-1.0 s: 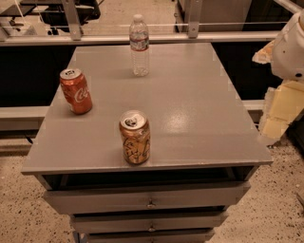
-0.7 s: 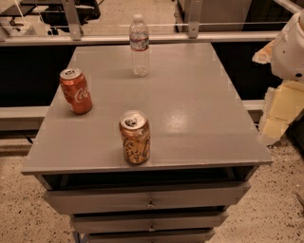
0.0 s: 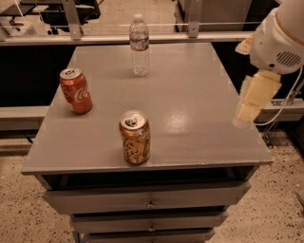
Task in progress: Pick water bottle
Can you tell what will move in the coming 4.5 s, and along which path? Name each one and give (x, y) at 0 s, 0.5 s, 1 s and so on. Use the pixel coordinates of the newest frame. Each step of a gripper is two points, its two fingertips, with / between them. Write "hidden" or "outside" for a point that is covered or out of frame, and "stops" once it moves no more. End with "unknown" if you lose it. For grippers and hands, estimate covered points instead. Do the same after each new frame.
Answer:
robot gripper: (240, 124)/(237, 50) (209, 104)/(218, 39) (188, 92)/(207, 33) (174, 86)/(197, 33) (161, 86)/(187, 36) (136, 76)/(167, 36) (123, 70)/(157, 38) (117, 69)/(153, 40) (114, 70)/(153, 42) (122, 61)/(148, 44)

